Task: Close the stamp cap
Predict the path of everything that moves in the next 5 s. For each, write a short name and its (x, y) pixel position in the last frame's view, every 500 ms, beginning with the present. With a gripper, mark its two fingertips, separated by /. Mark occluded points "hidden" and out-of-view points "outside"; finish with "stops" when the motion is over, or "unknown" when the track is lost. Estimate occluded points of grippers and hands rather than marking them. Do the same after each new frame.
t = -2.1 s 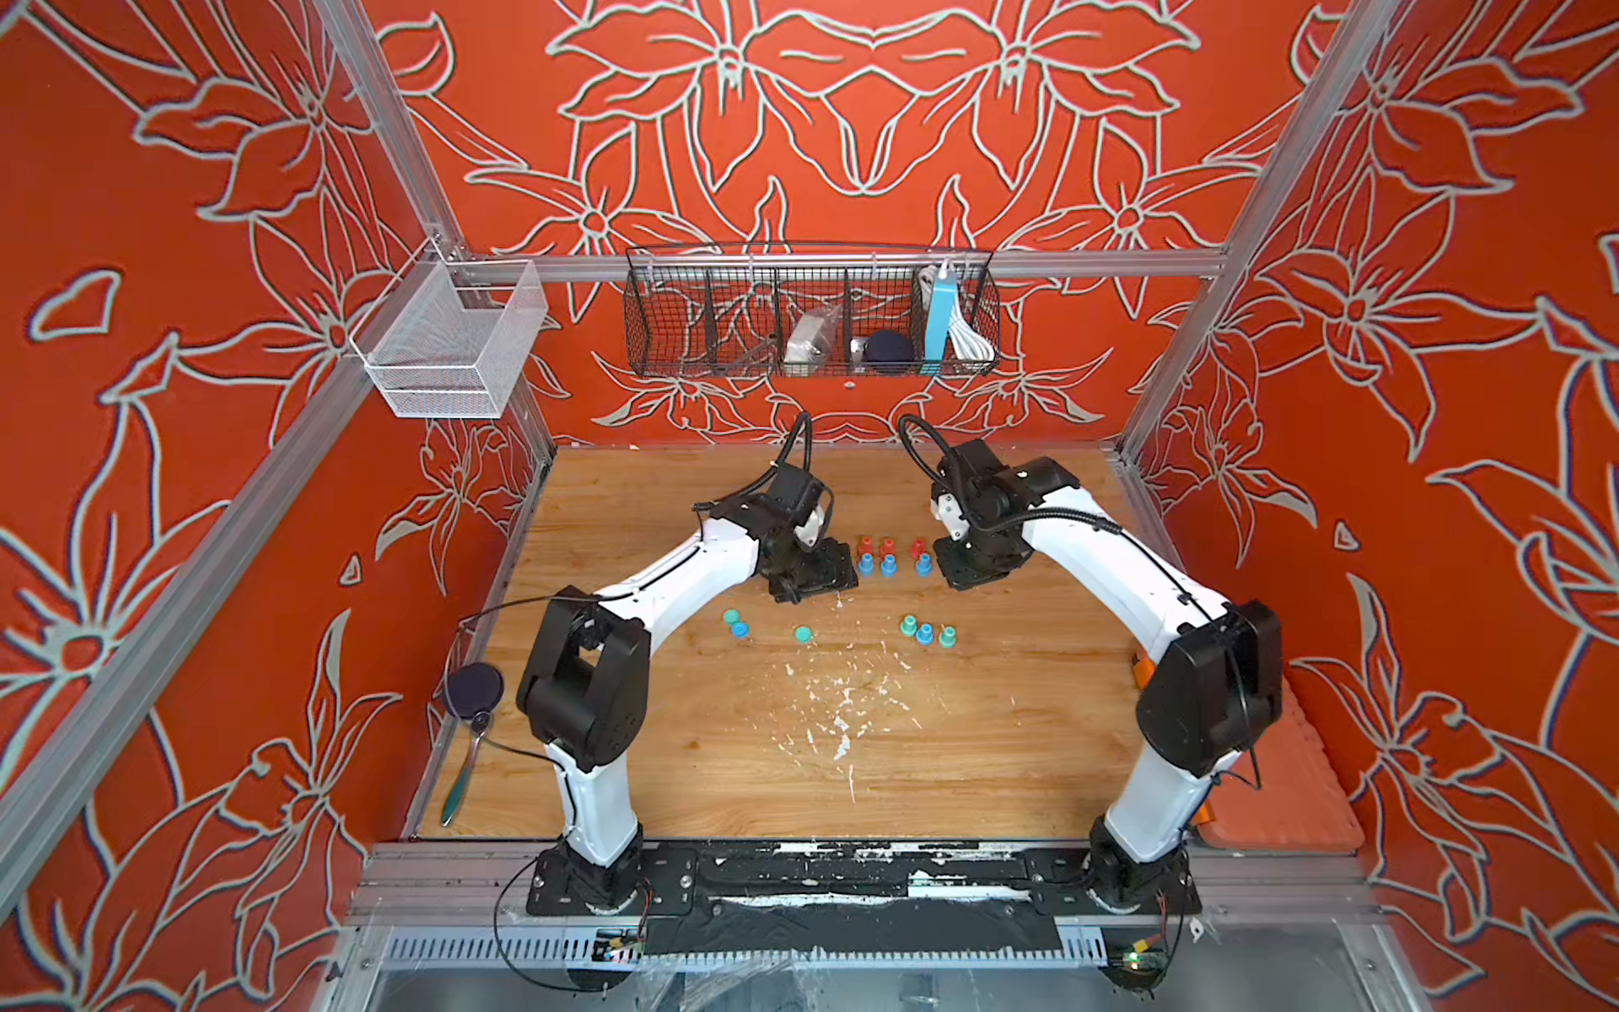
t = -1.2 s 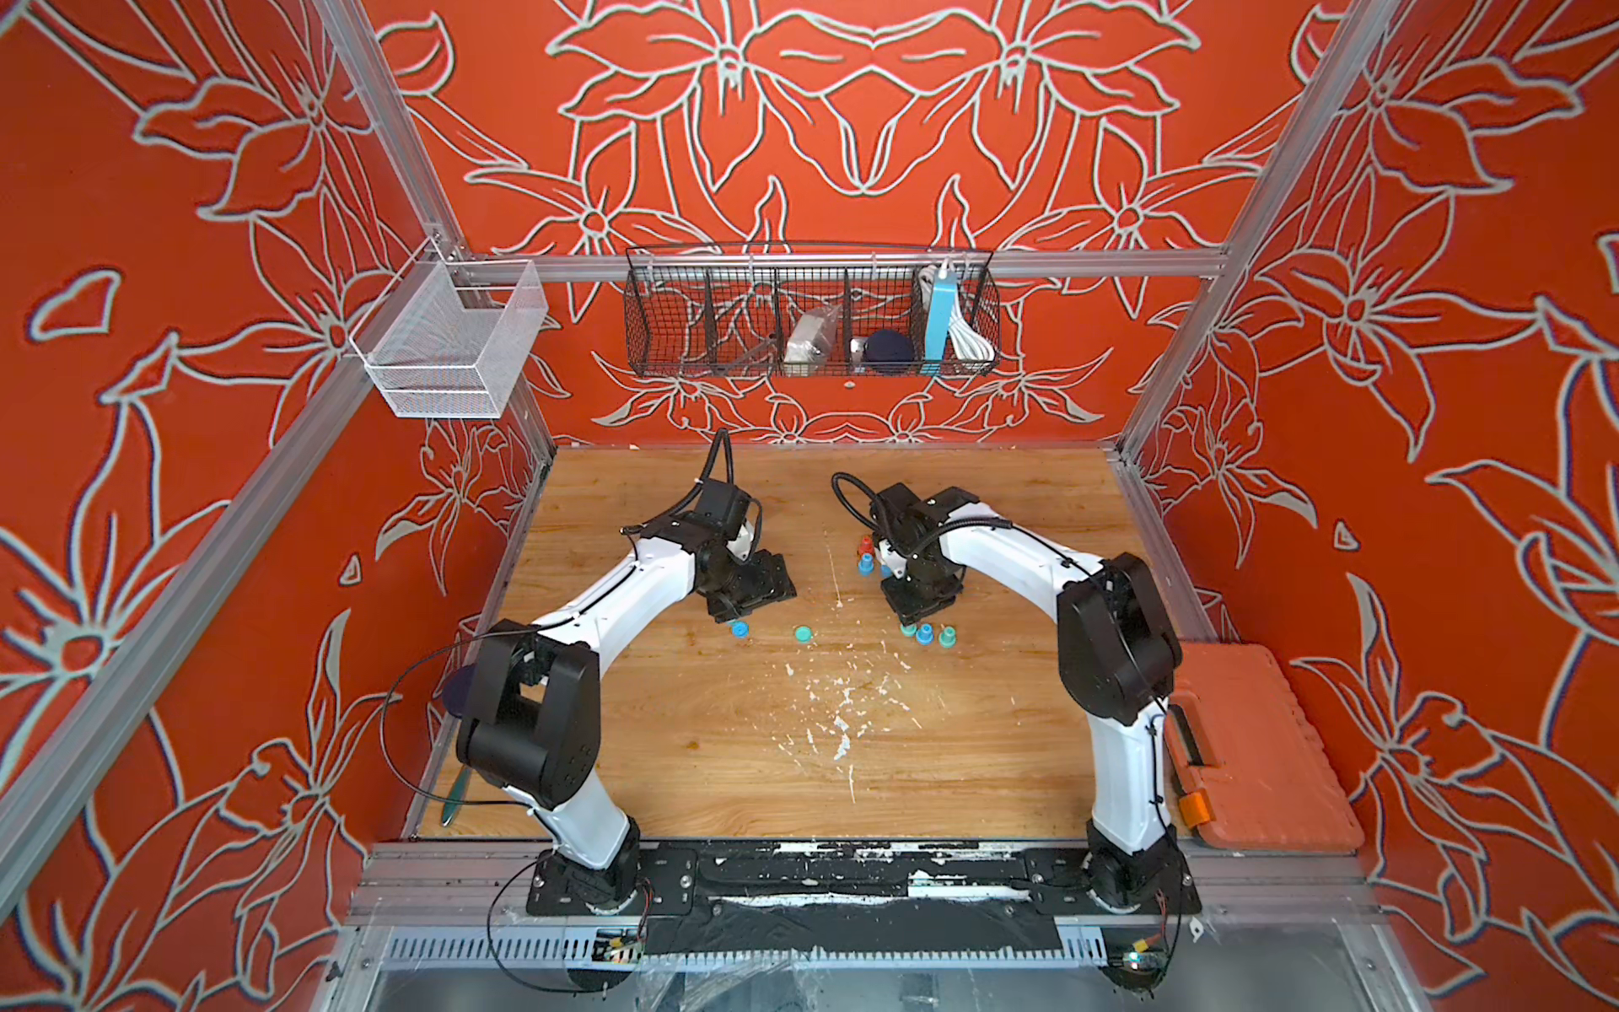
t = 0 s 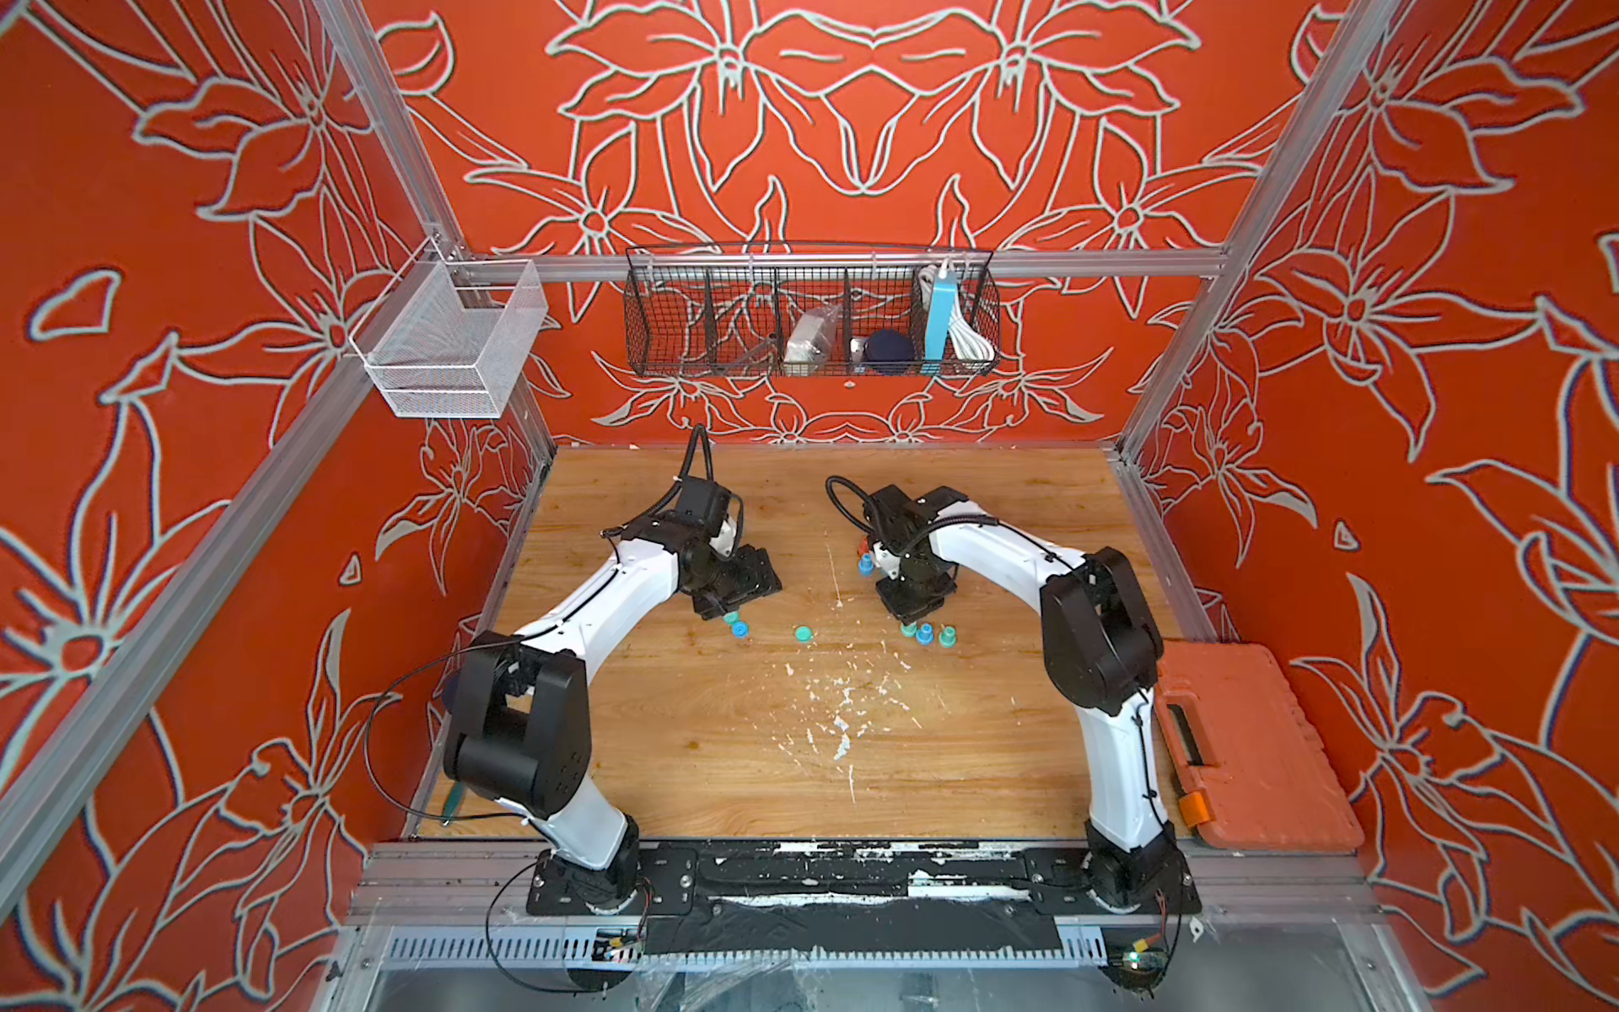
small green stamp: (908, 625) (870, 626) (829, 627) (802, 627) (803, 628) (804, 629) (804, 630) (808, 632) (830, 630) (881, 615) (924, 595)
green stamp cap: (802, 635) (802, 635) (802, 635) (802, 635) (803, 635) (804, 635) (804, 635) (808, 637) (830, 635) (881, 620) (924, 601)
left gripper: (724, 615)/(777, 589) (704, 622)/(757, 594) (684, 630)/(735, 599) (670, 635)/(721, 602) stops
right gripper: (901, 622)/(916, 620) (862, 623)/(878, 621) (822, 624)/(837, 622) (794, 625)/(809, 622) (795, 626)/(810, 623) (796, 627)/(811, 624) (797, 627)/(812, 625) (800, 631)/(816, 627) (821, 630)/(837, 625) (872, 615)/(889, 610) (916, 594)/(931, 589)

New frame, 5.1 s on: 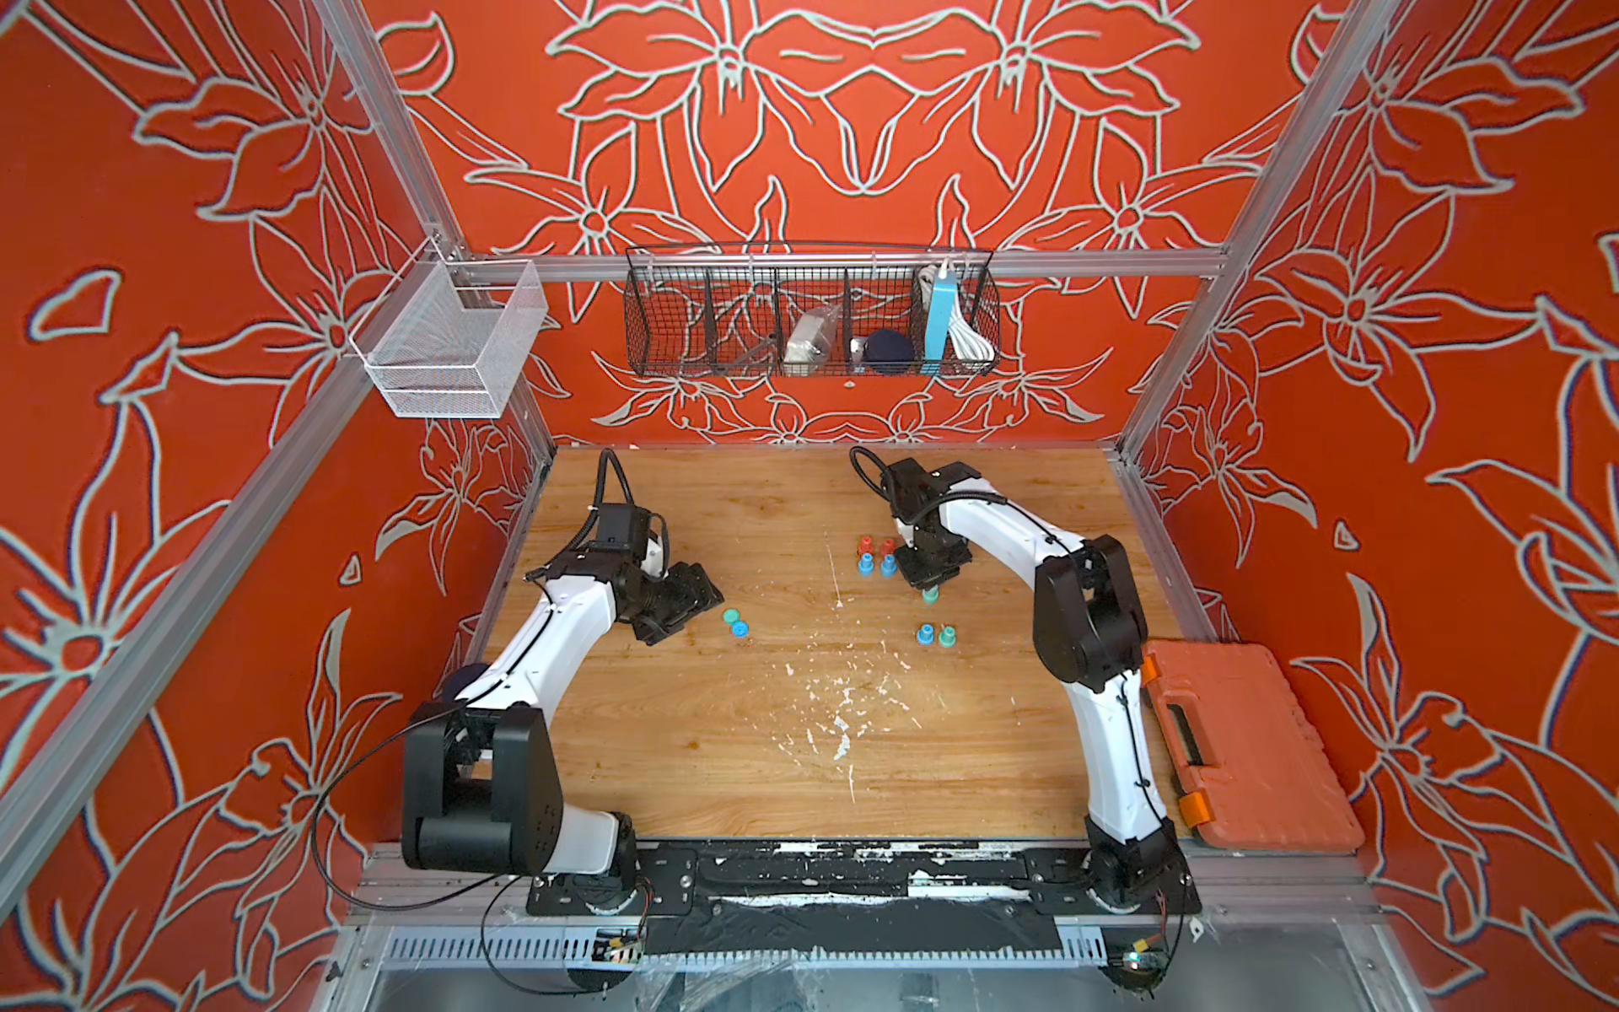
small green stamp: (928, 592) (954, 561) (954, 544) (952, 544) (951, 544) (951, 544) (951, 544) (951, 544) (951, 544) (951, 544) hidden
green stamp cap: (928, 597) (954, 566) (954, 549) (952, 551) (951, 552) (951, 552) (951, 552) (951, 552) (951, 552) (951, 552) hidden
green stamp cap: (731, 615) (731, 615) (731, 615) (731, 615) (731, 615) (731, 615) (733, 615) (745, 614) (795, 619) (845, 638) (845, 638)
left gripper: (668, 638)/(721, 602) (668, 638)/(721, 602) (668, 638)/(721, 602) (673, 633)/(726, 599) (690, 624)/(742, 594) (715, 615)/(764, 591) (723, 616)/(765, 596) (735, 616)/(765, 604) (787, 619)/(815, 612) (837, 633)/(870, 630) (813, 632)/(861, 625)
right gripper: (921, 589)/(936, 584) (947, 559)/(962, 556) (944, 539)/(964, 536) (948, 529)/(973, 525) (968, 524)/(996, 519) (996, 528)/(1024, 523) (998, 534)/(1026, 529) (998, 534)/(1026, 529) (1003, 547)/(1031, 542) (1004, 574)/(1031, 570) (981, 600)/(1007, 597)

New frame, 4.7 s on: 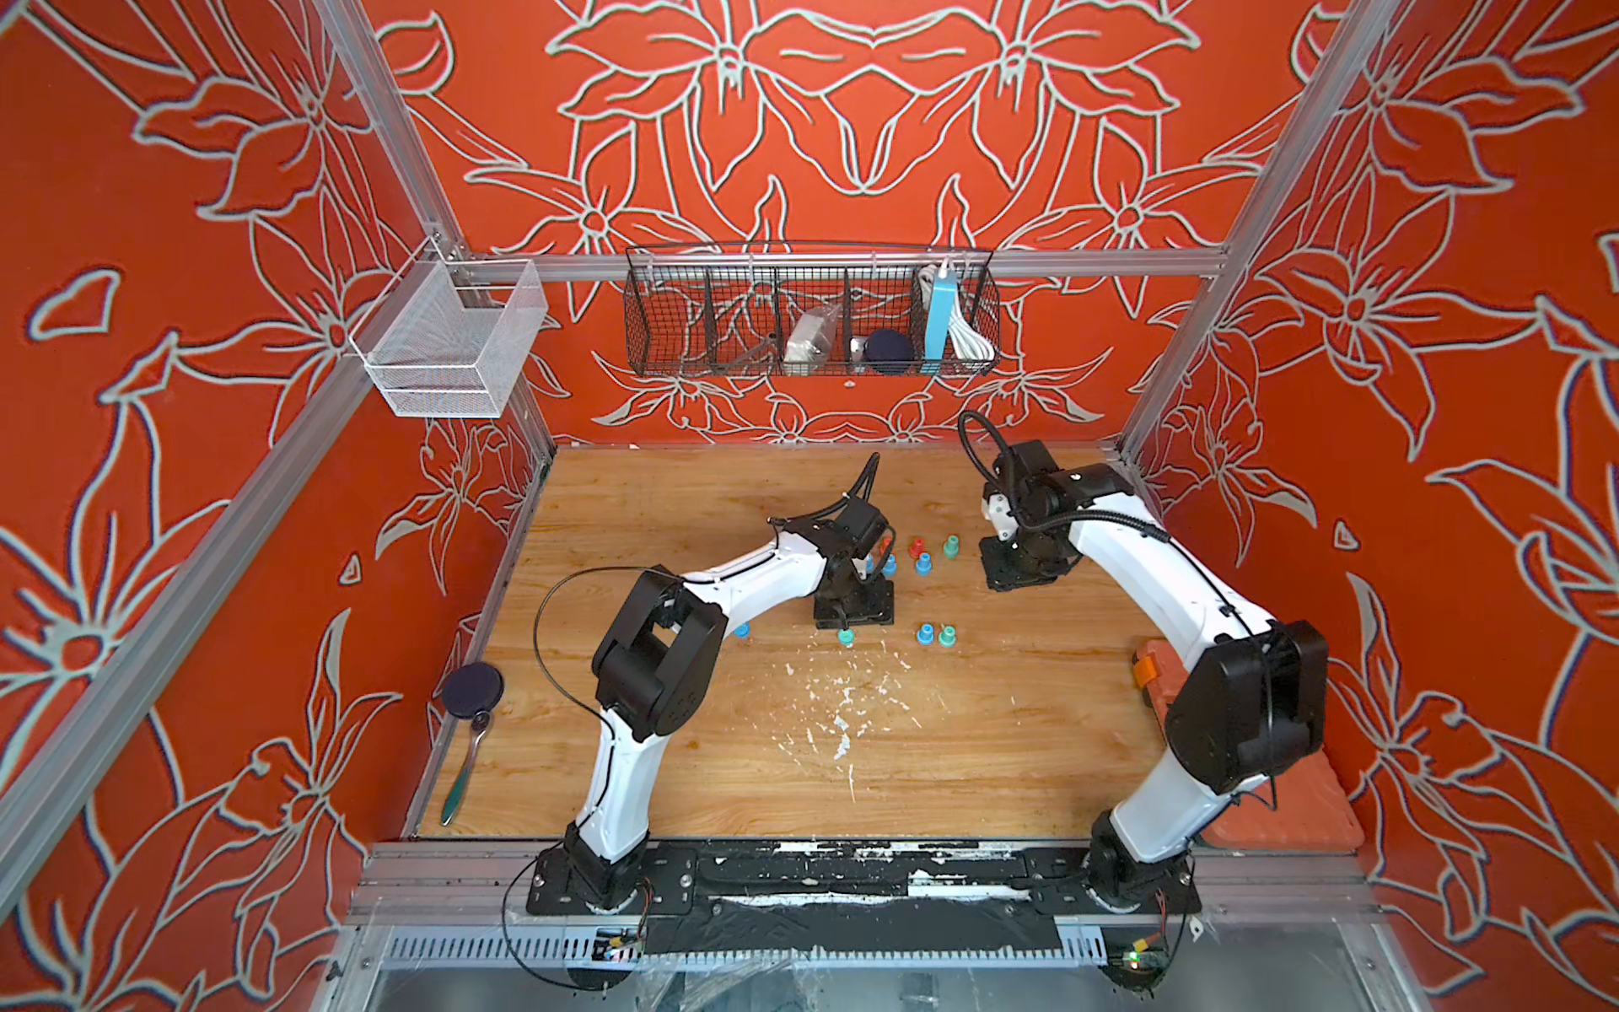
small green stamp: (946, 635) (946, 635) (946, 635) (946, 635) (946, 635) (953, 633) (899, 578) (847, 612) (846, 619) stops
left gripper: (835, 627)/(883, 622) (798, 636)/(847, 627) (761, 644)/(811, 631) (742, 646)/(795, 630) (736, 643)/(790, 625) (729, 643)/(782, 623) (700, 652)/(753, 627) (687, 664)/(740, 635) stops
right gripper: (994, 589)/(1022, 587) (972, 607)/(998, 604) (950, 625)/(973, 621) (939, 633)/(960, 629) (939, 635)/(956, 632) (946, 633)/(961, 628) (892, 578)/(907, 573) (840, 610)/(855, 607) (839, 616)/(854, 614) stops

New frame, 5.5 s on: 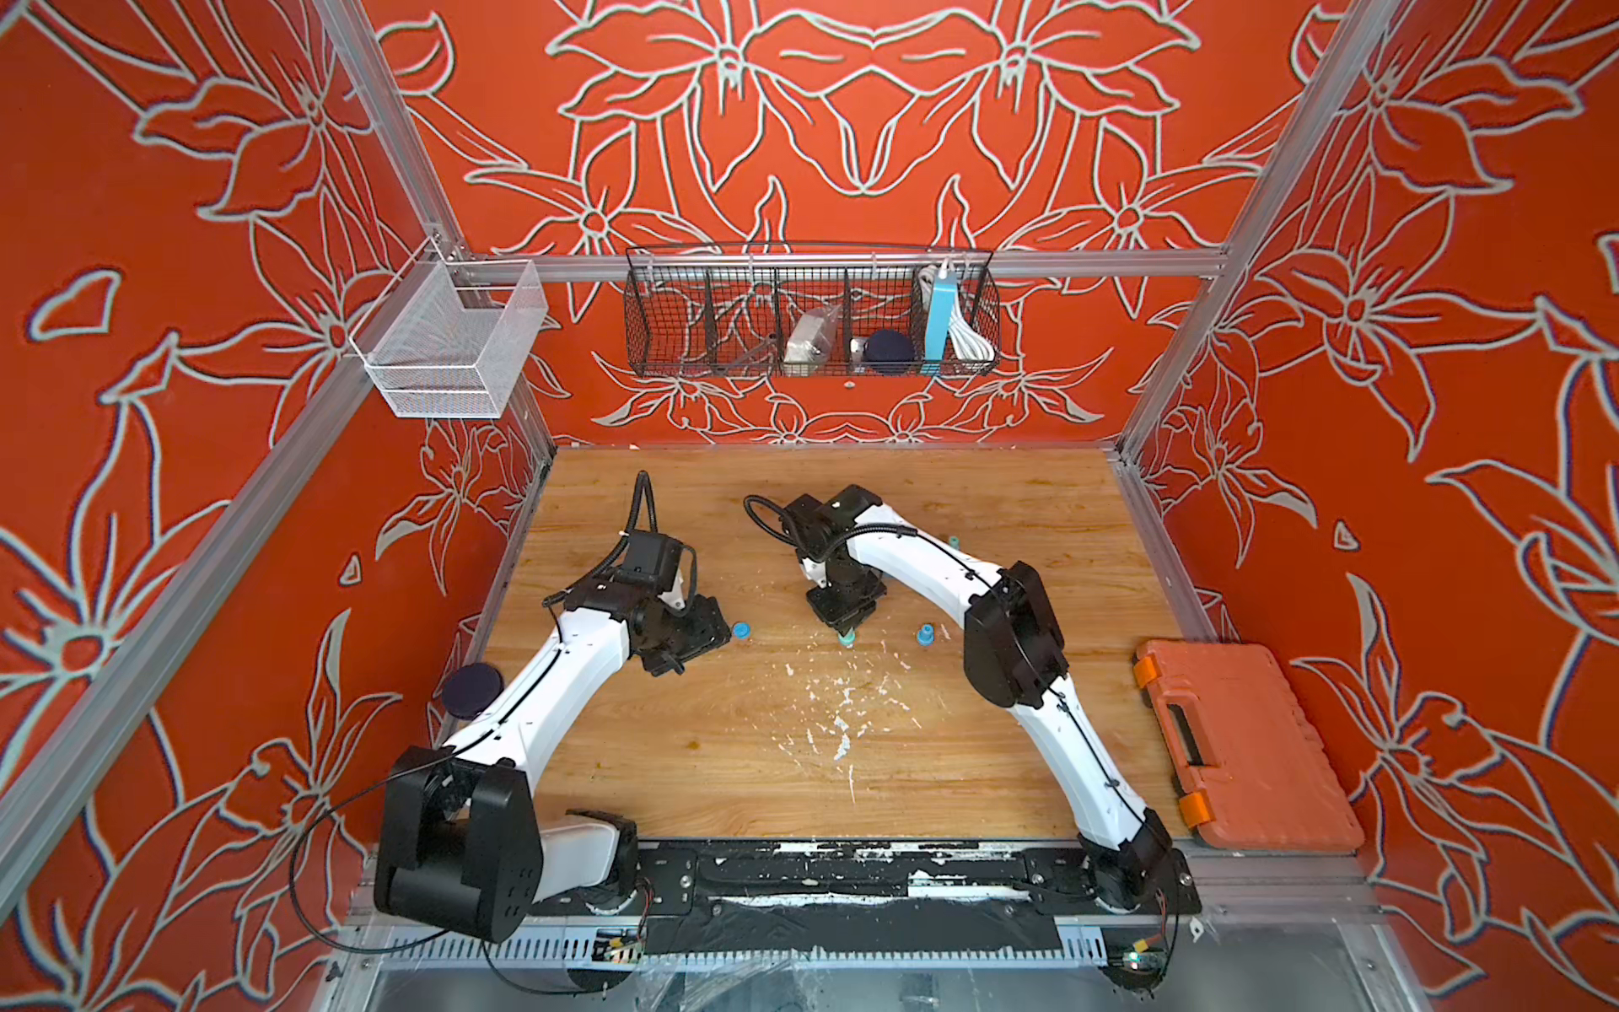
green stamp cap: (845, 638) (845, 638) (853, 642) (871, 626) (927, 603) (950, 589) (952, 582) stops
small green stamp: (845, 632) (845, 630) (853, 636) (871, 621) (927, 598) (950, 584) (952, 577) stops
left gripper: (675, 670)/(729, 638) (675, 670)/(729, 638) (675, 670)/(729, 638) (675, 670)/(729, 638) (677, 669)/(730, 638) (679, 665)/(732, 634) (680, 660)/(733, 629) (681, 655)/(734, 625) (687, 655)/(740, 625) (707, 645)/(755, 620) (723, 639)/(767, 618)
right gripper: (837, 632)/(853, 627) (837, 630)/(853, 625) (845, 638)/(861, 633) (864, 622)/(879, 617) (919, 596)/(935, 593) (942, 583)/(958, 580) (944, 577)/(961, 573) (946, 571)/(964, 566) (950, 561)/(973, 556) (974, 557)/(1002, 552) (980, 563)/(1008, 558)

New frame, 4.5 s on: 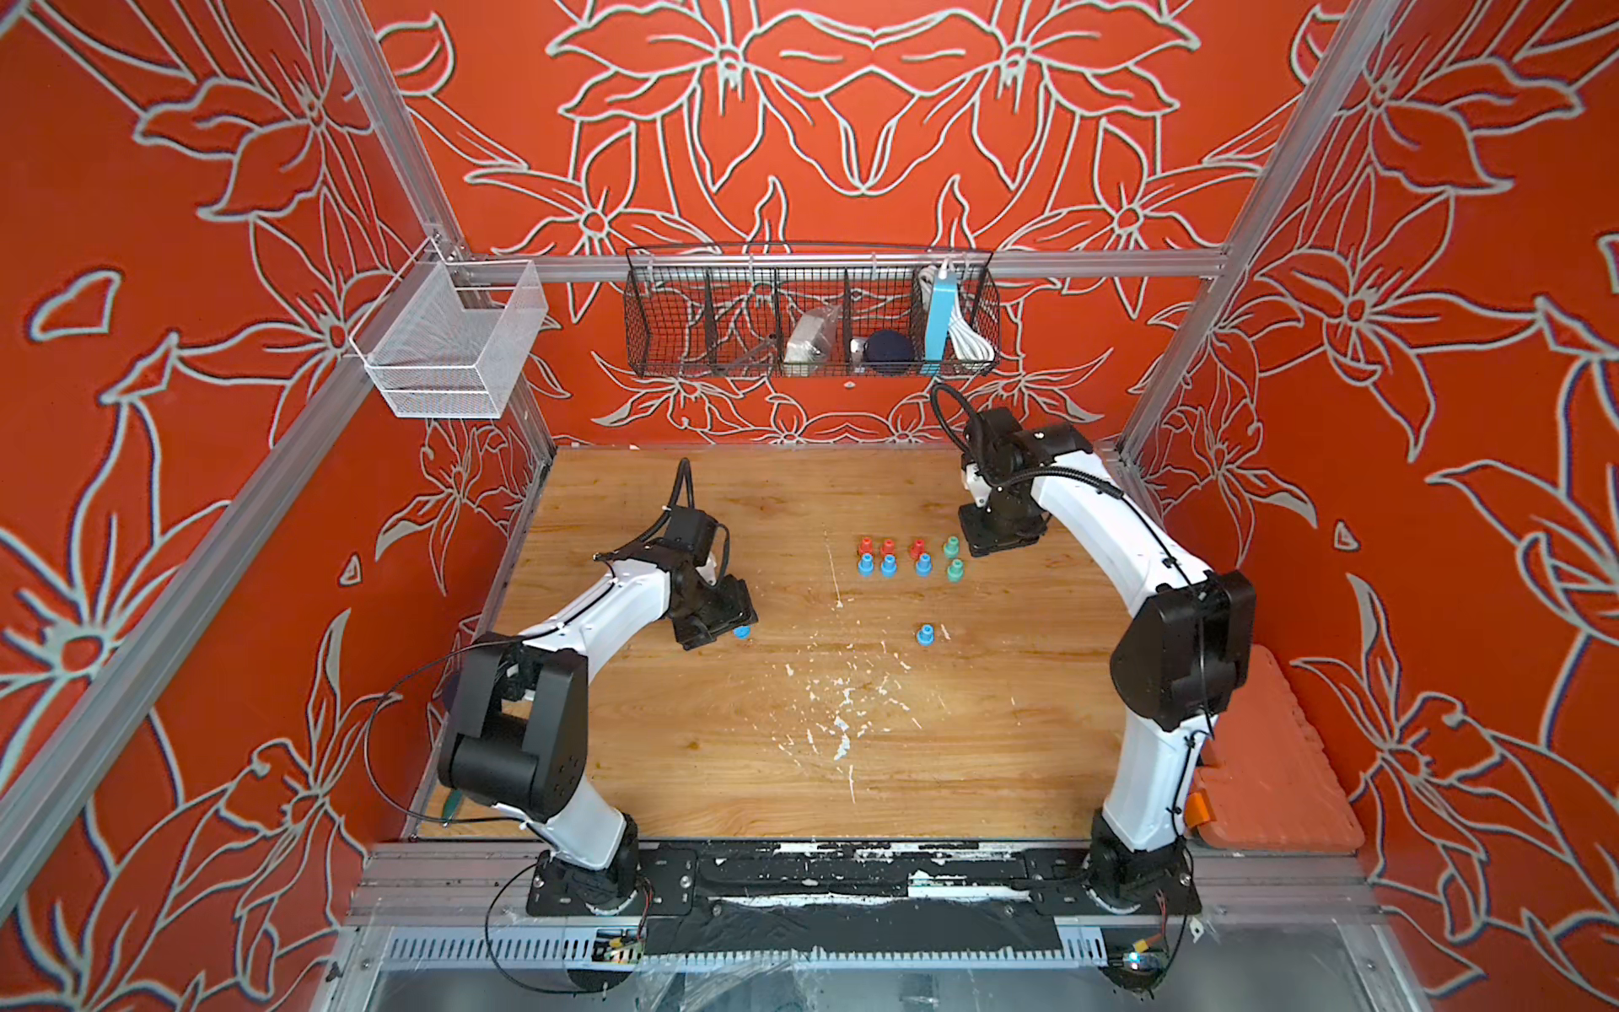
blue stamp cap: (741, 630) (741, 630) (741, 630) (764, 634) (802, 641) (840, 648) stops
small blue stamp: (926, 632) (926, 632) (926, 632) (926, 632) (926, 632) (926, 632) (926, 632) (926, 632) (916, 621) (907, 610) (898, 600)
left gripper: (706, 645)/(754, 620) (722, 639)/(766, 618) (730, 634)/(763, 617) (754, 637)/(785, 624) (793, 645)/(824, 634) (832, 653)/(863, 645) (837, 630)/(888, 620) (731, 643)/(784, 617) (724, 645)/(776, 619) (717, 648)/(769, 621) (711, 650)/(761, 622)
right gripper: (974, 557)/(1002, 552) (980, 563)/(1008, 558) (981, 562)/(1009, 557) (983, 561)/(1011, 556) (986, 564)/(1014, 559) (989, 567)/(1017, 562) (966, 615)/(994, 612) (928, 625)/(954, 620) (915, 616)/(937, 611) (903, 608)/(921, 603) (890, 600)/(906, 595)

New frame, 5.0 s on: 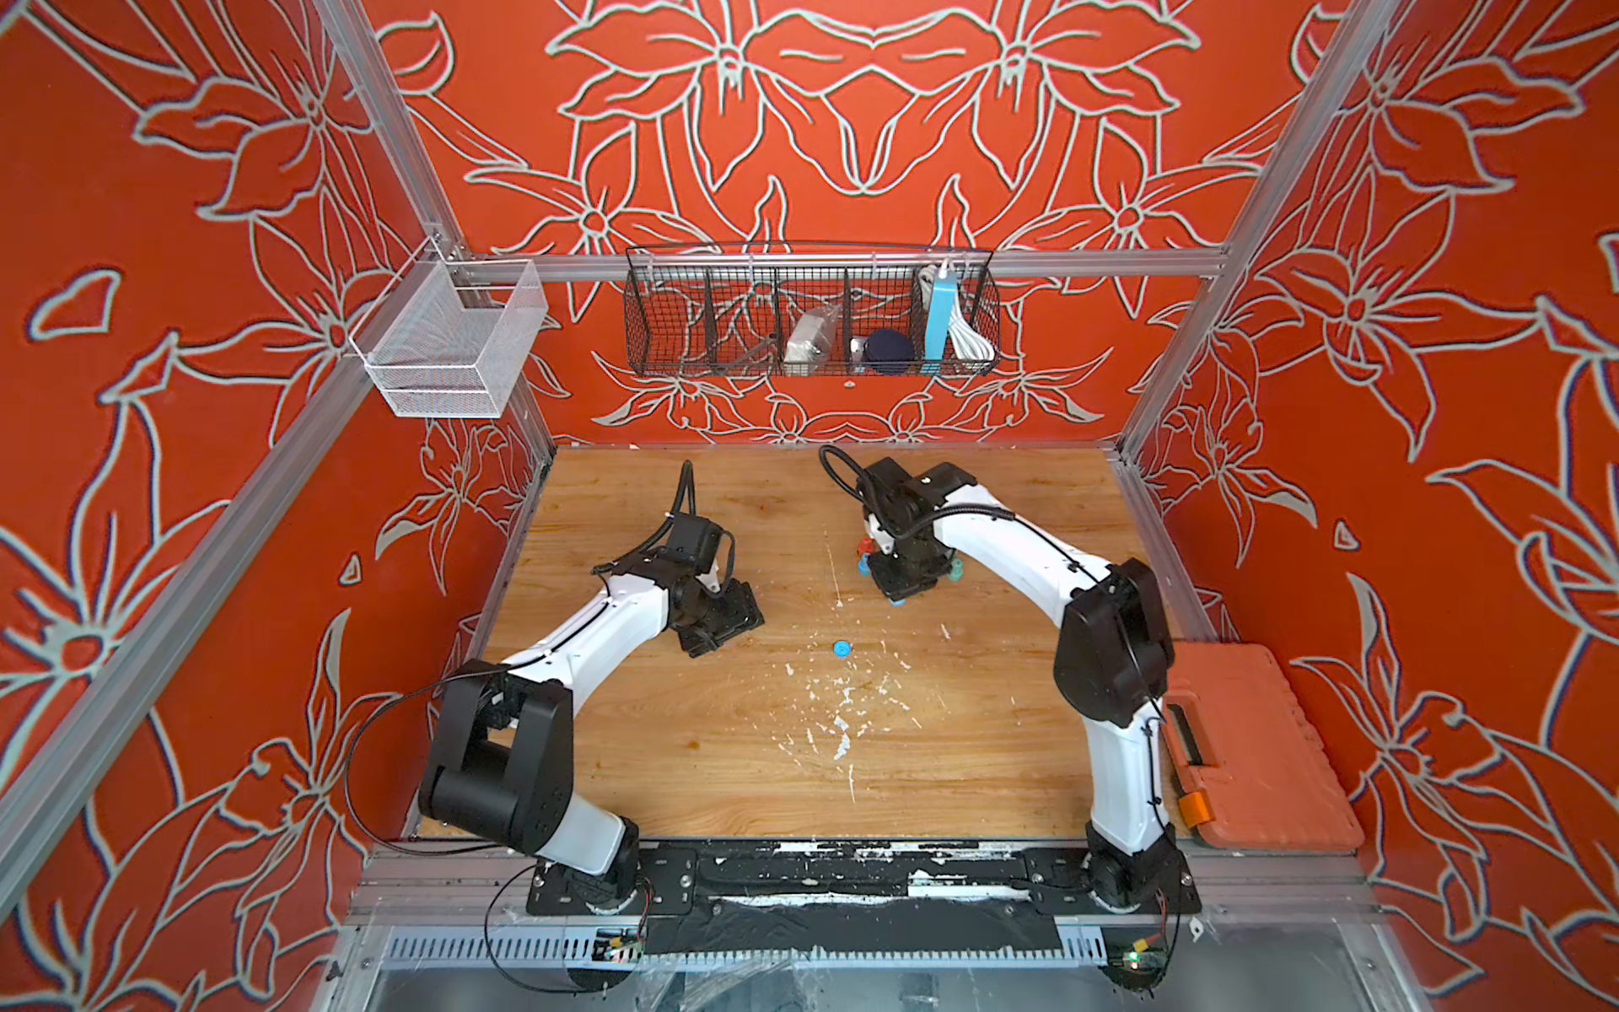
small blue stamp: (898, 600) (837, 640) (840, 643) (840, 645) (844, 644) (849, 642) (853, 640) (853, 640) (853, 641) (855, 643) (868, 645)
right gripper: (890, 600)/(906, 595) (830, 640)/(845, 635) (832, 643)/(847, 638) (832, 645)/(847, 640) (837, 644)/(852, 639) (841, 641)/(856, 636) (845, 637)/(860, 632) (845, 636)/(863, 633) (845, 641)/(863, 638) (847, 643)/(865, 640) (858, 648)/(875, 643)

